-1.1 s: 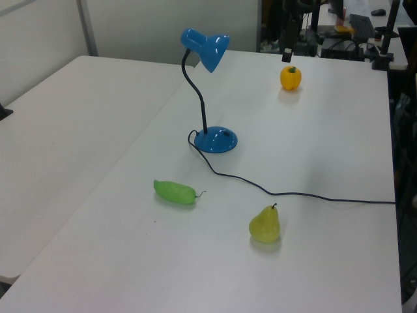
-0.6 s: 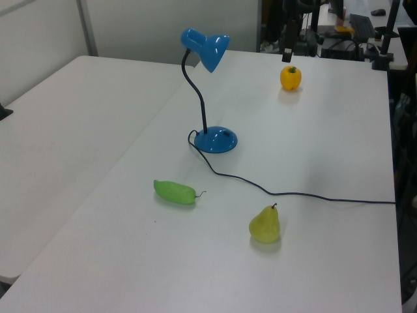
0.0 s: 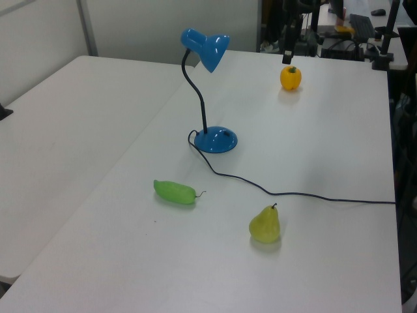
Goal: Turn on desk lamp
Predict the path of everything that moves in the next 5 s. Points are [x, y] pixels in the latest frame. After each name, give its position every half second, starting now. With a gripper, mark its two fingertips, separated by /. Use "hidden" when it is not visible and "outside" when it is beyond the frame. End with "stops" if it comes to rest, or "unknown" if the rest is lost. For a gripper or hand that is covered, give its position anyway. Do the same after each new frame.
gripper: [289, 56]/[286, 63] [288, 61]/[287, 61] [287, 66]/[287, 66] [276, 84]/[276, 84] [260, 100]/[260, 101] [244, 112]/[244, 112] [233, 118]/[233, 119] [227, 125]/[227, 125] [224, 130]/[224, 130] stops

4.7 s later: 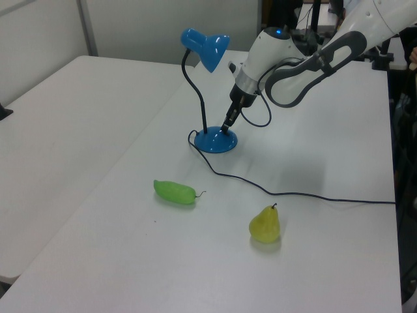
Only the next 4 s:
gripper: [224, 130]/[224, 130] [224, 130]/[224, 130] [224, 130]/[224, 130] [223, 131]/[223, 131] [230, 129]/[230, 129] [258, 122]/[257, 123] [295, 84]/[290, 95] [317, 49]/[313, 57] [305, 49]/[293, 56]

